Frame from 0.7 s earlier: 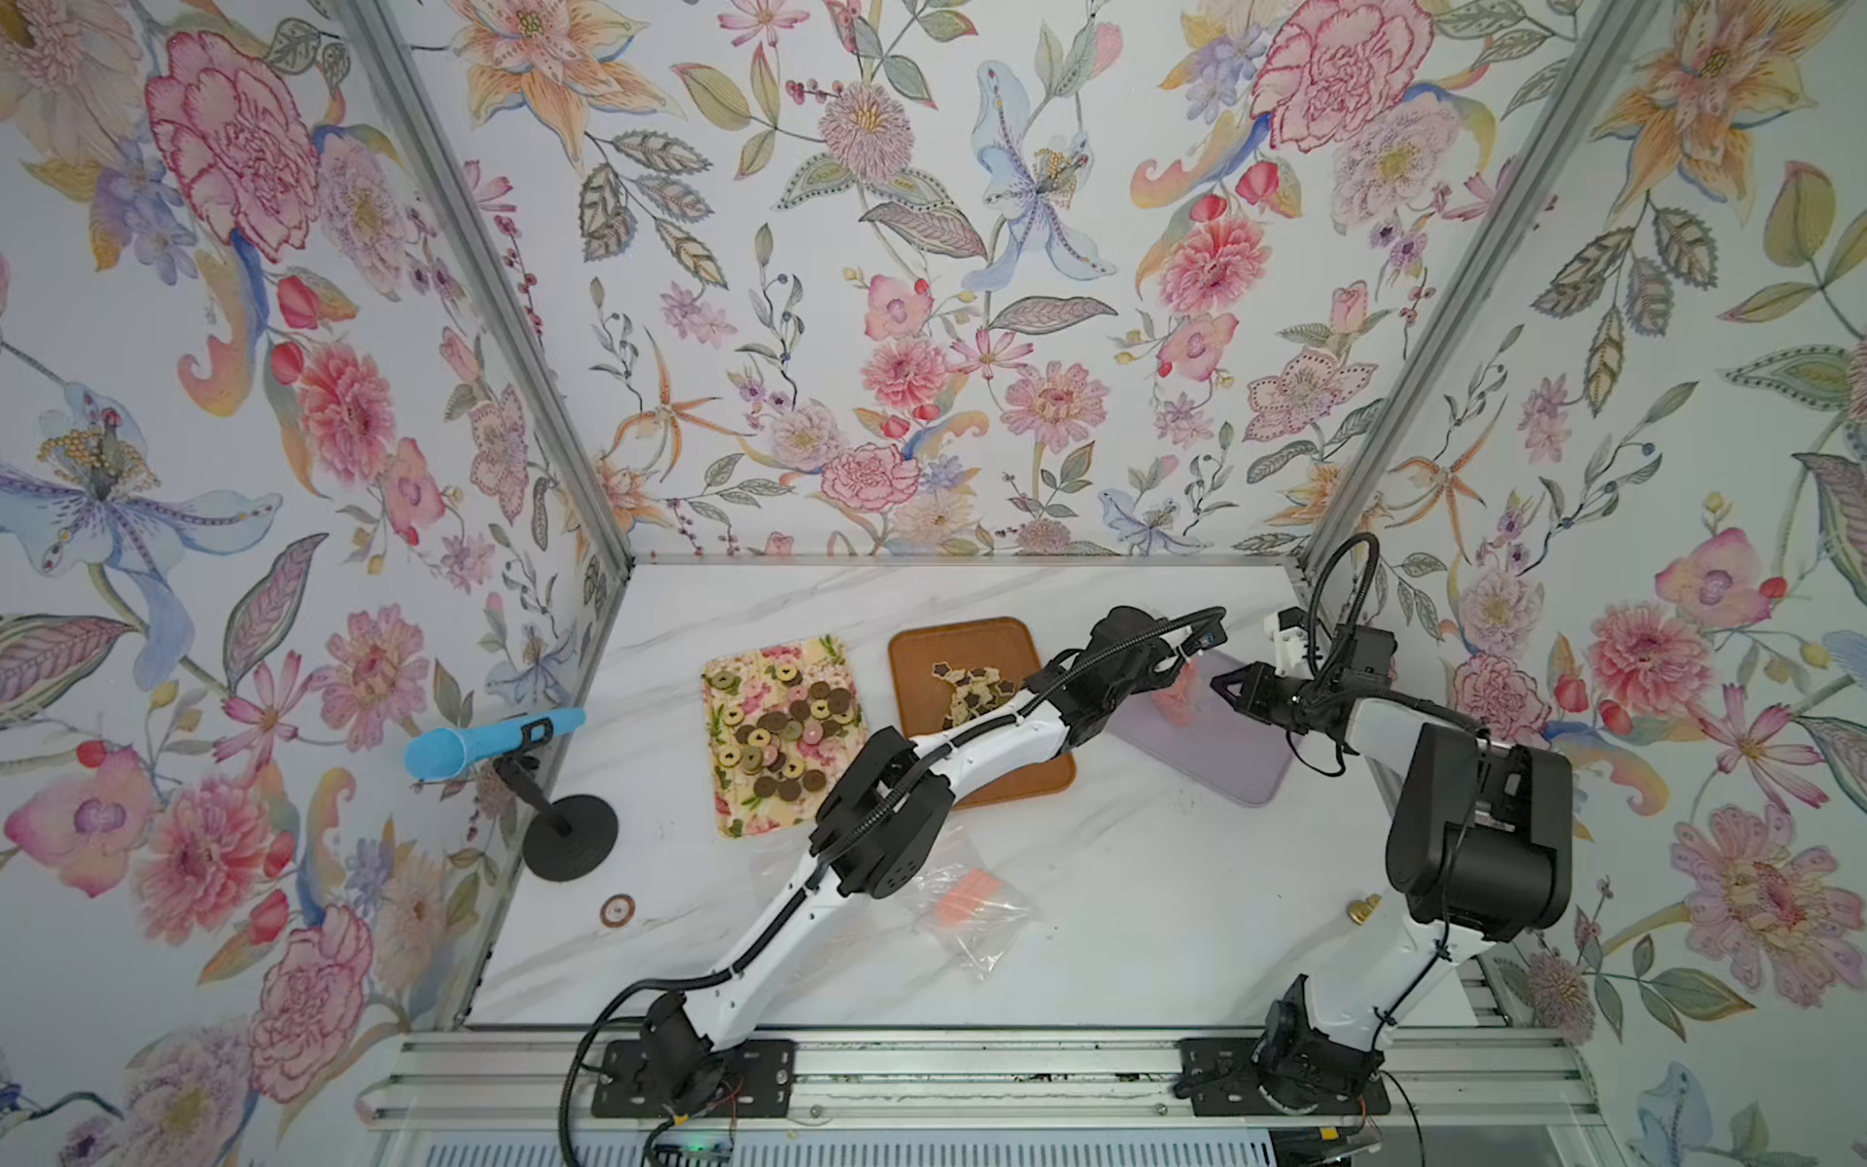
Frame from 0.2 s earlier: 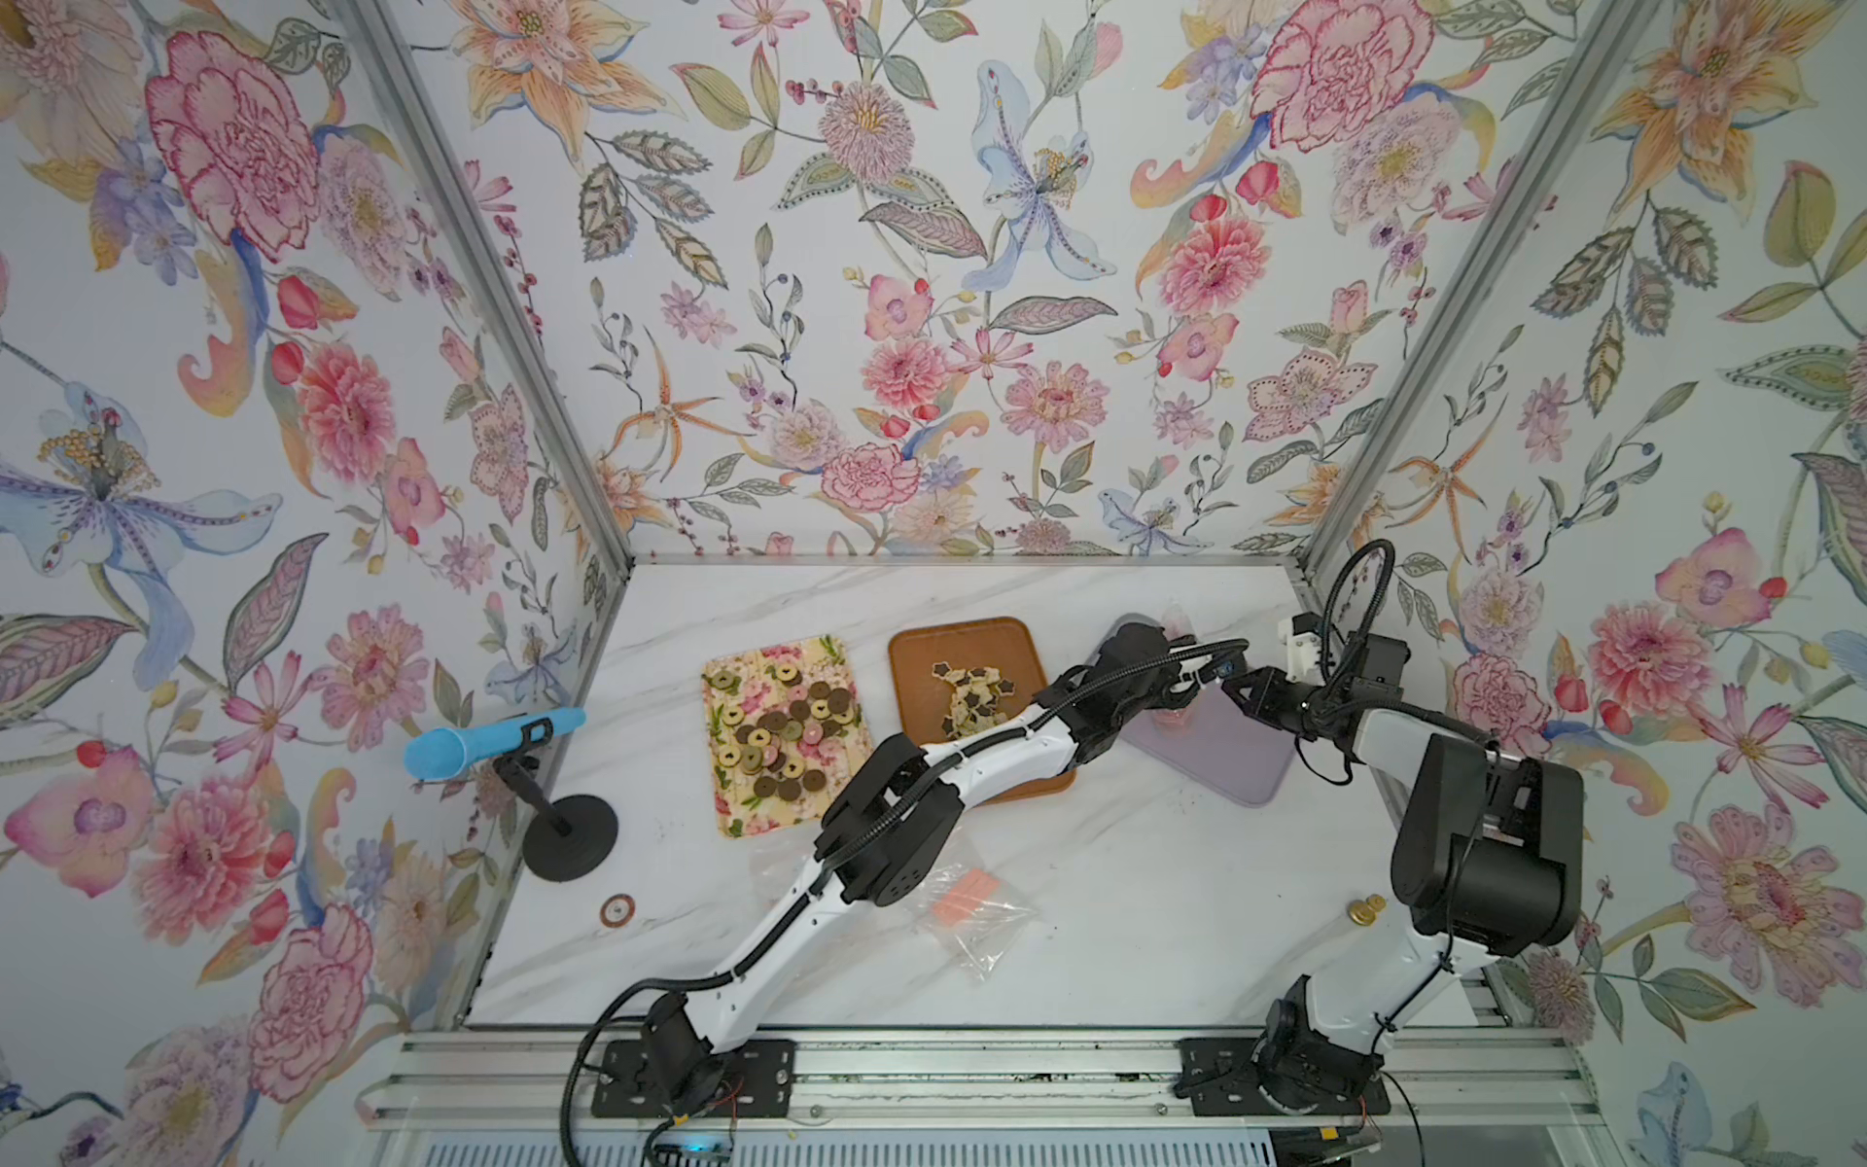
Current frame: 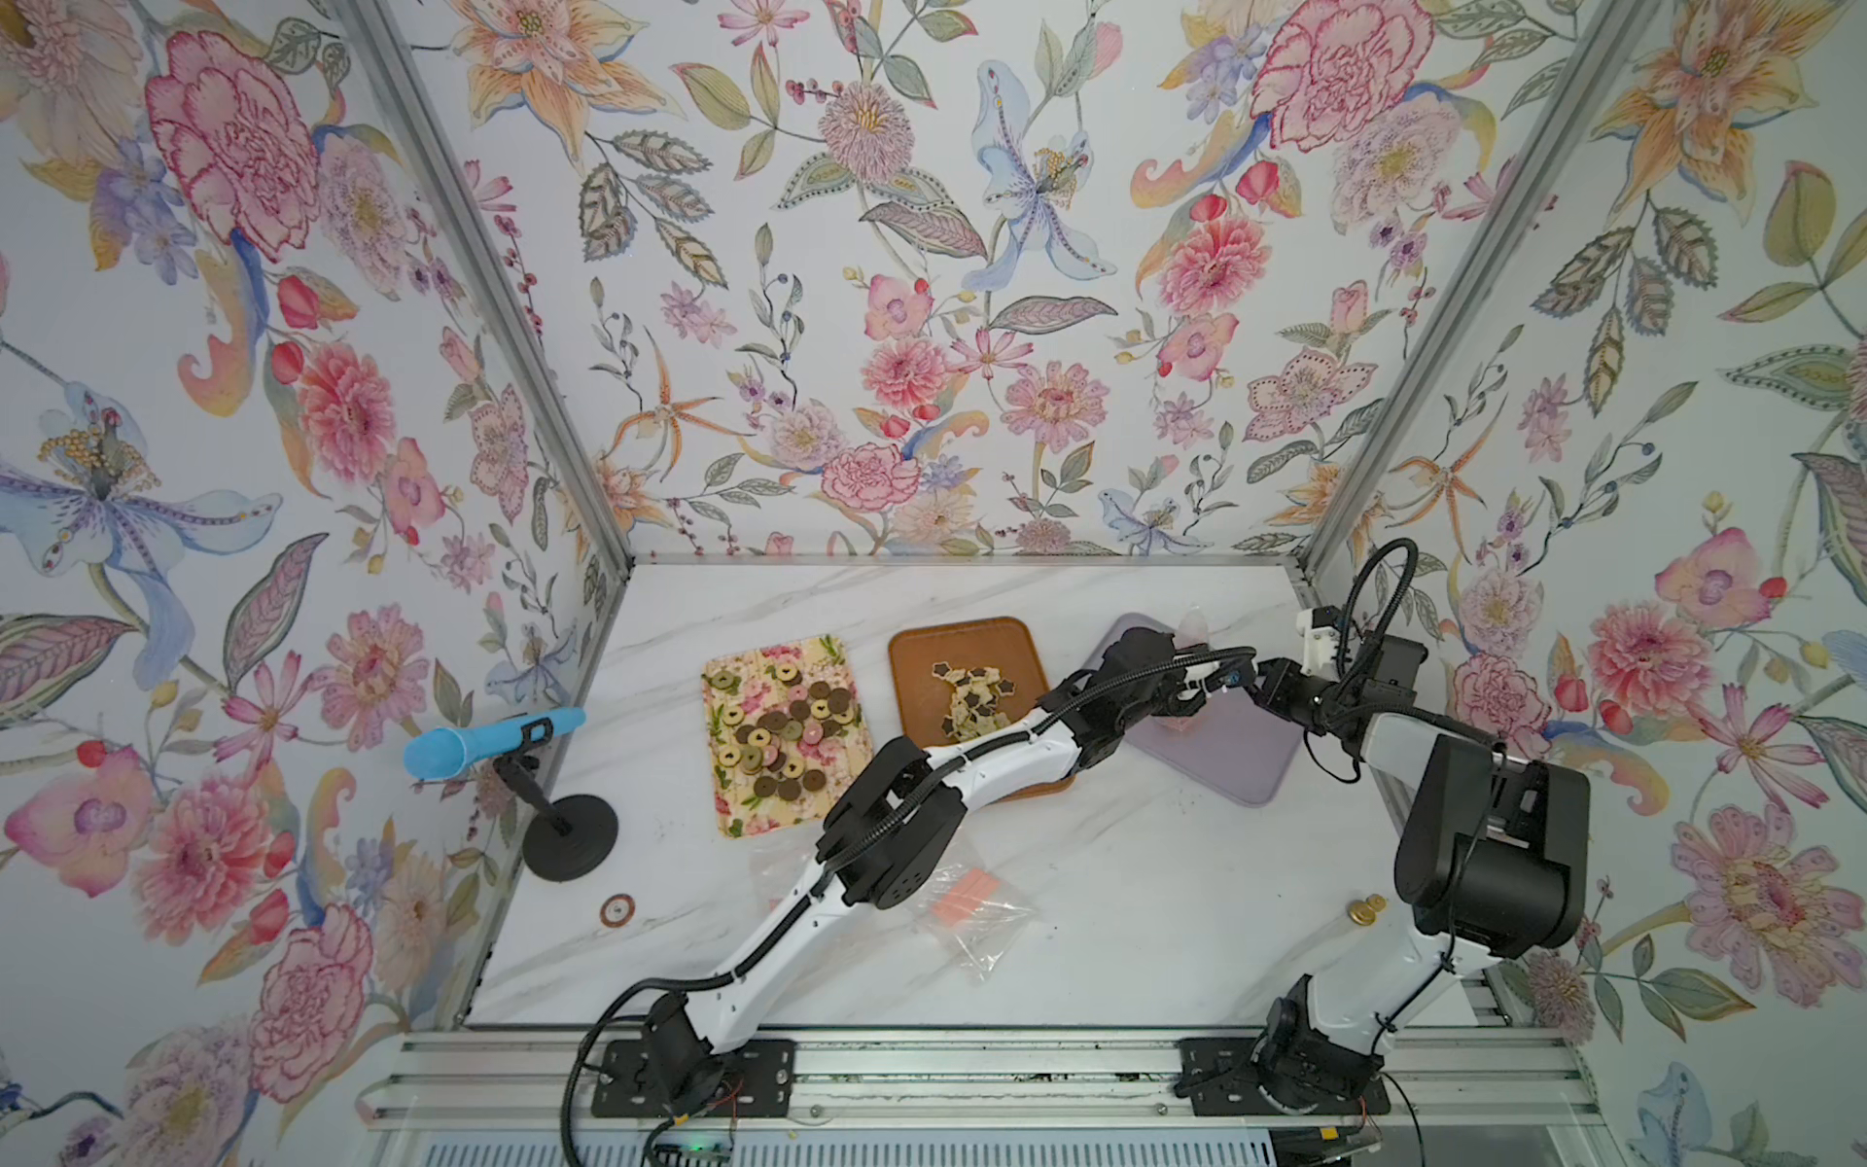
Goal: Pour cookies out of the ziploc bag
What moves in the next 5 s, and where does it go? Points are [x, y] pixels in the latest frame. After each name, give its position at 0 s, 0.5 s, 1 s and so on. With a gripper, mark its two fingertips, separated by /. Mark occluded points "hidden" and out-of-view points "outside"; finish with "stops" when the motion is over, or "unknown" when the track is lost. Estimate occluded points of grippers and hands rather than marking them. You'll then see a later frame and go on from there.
clear ziploc bag with pink label: [1190, 694] [1202, 698] [1207, 699] [1203, 691] [1198, 689] [1196, 687] [1191, 669] [1200, 655] [1220, 636] stops
robot's left gripper: [1207, 645]/[1207, 646] [1211, 647]/[1212, 648] [1218, 643]/[1218, 644] [1220, 645]/[1221, 646] [1220, 645]/[1221, 646] [1219, 645]/[1219, 646] [1204, 601]/[1204, 602] [1185, 599]/[1185, 600] [1183, 605]/[1184, 606] [1175, 623]/[1176, 624] [1195, 621]/[1195, 622]
robot's right gripper: [1235, 671]/[1241, 674] [1246, 627]/[1253, 632] [1231, 611]/[1238, 617] [1212, 597]/[1219, 603] [1201, 607]/[1208, 613] [1204, 611]/[1204, 611] [1214, 591]/[1214, 591] [1217, 589]/[1217, 589] [1232, 577]/[1232, 577] [1236, 578]/[1236, 579] [1244, 570]/[1256, 574]

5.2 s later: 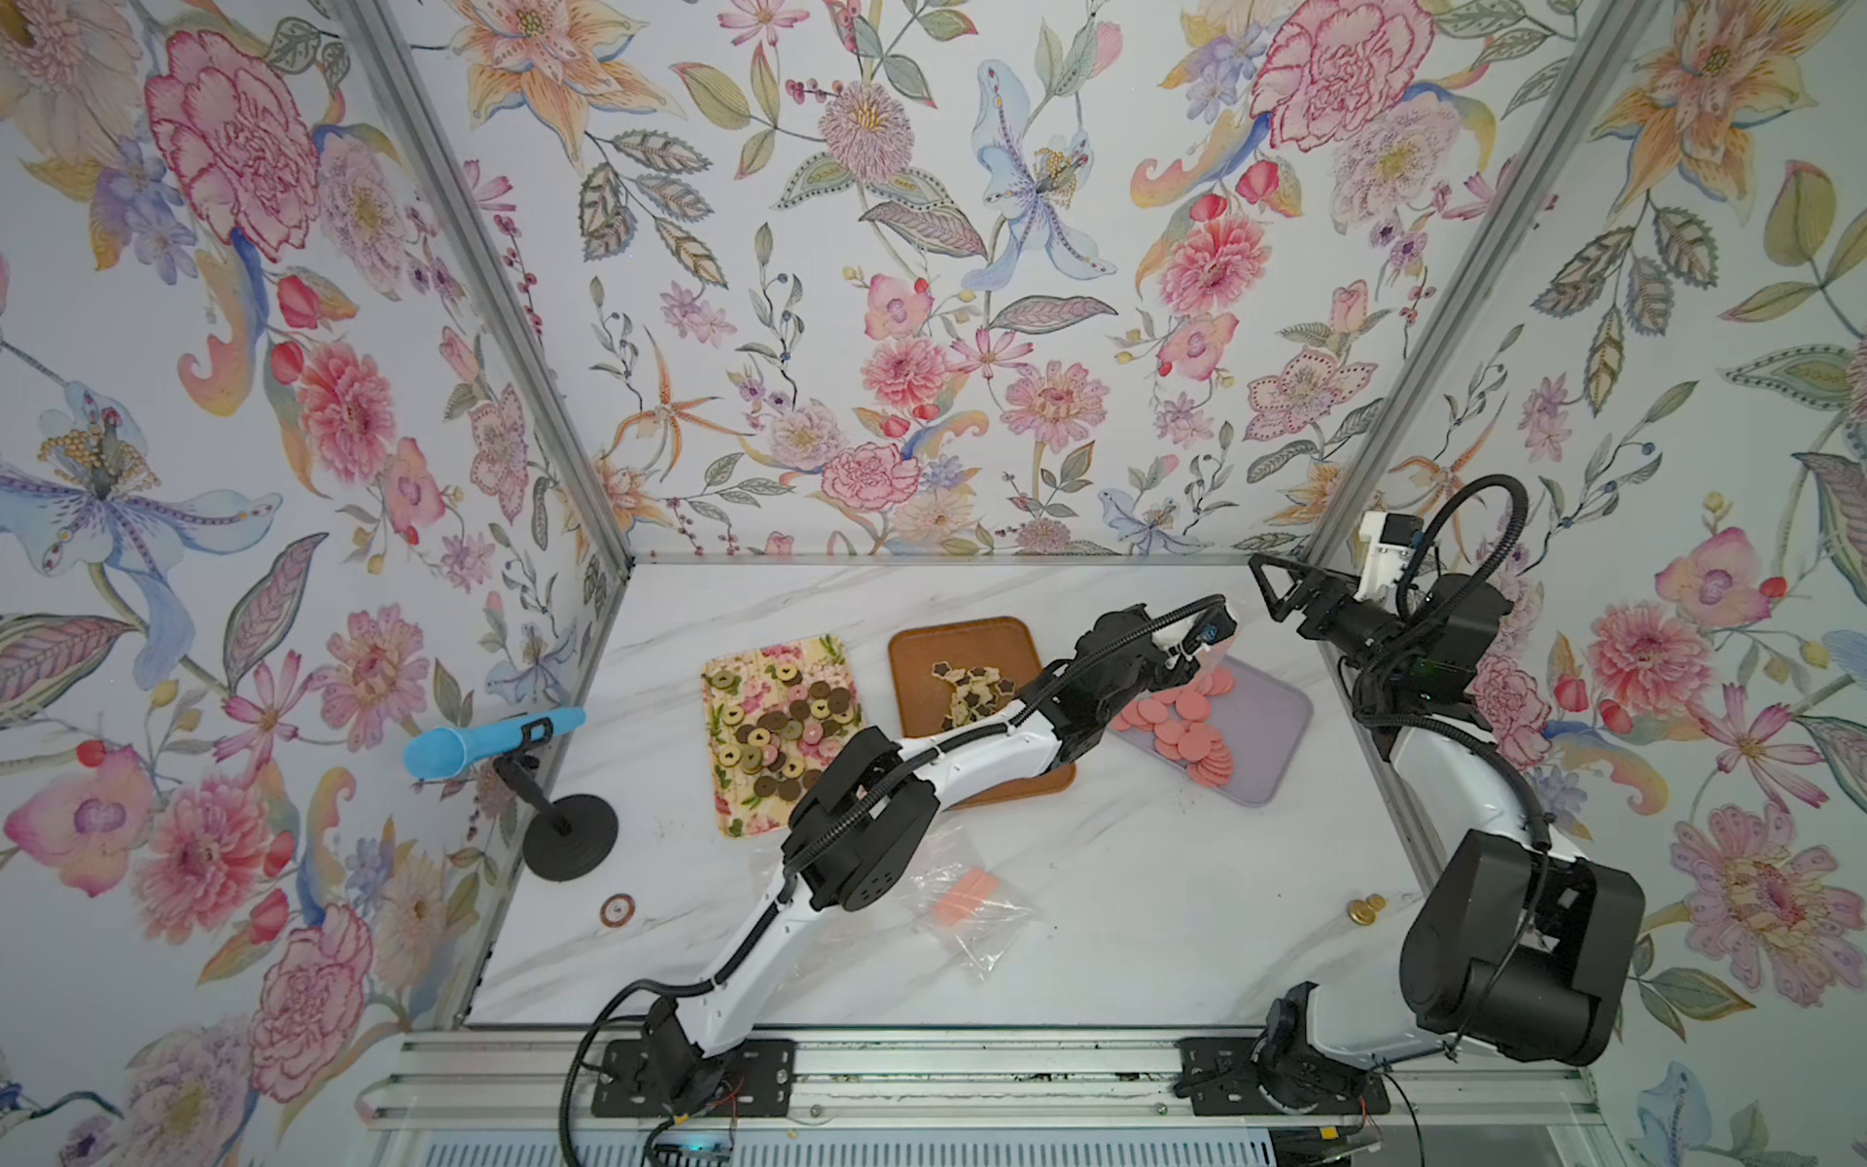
clear ziploc bag with pink label: [1219, 630] [1214, 557] [1091, 651] [1090, 709] [1119, 825] [1140, 861] stops
robot's left gripper: [1191, 604]/[1191, 605] [1179, 525]/[1180, 525] [1074, 620]/[1074, 619] [1064, 664]/[1064, 663] [1092, 777]/[1093, 776] [1072, 834]/[1082, 833] [1047, 817]/[1091, 817] [788, 689]/[882, 692] [669, 746]/[754, 728] [625, 764]/[704, 742] [666, 752]/[742, 745]
robot's right gripper: [1253, 560]/[1290, 568] [1247, 623]/[1295, 638] [1216, 694]/[1268, 704] [1193, 715]/[1245, 718] [1182, 736]/[1232, 739] [1163, 757]/[1211, 759] [1140, 778]/[1186, 781] [1157, 750]/[1207, 753] [1197, 745]/[1256, 763] [1239, 736]/[1309, 755] [1197, 741]/[1268, 744]

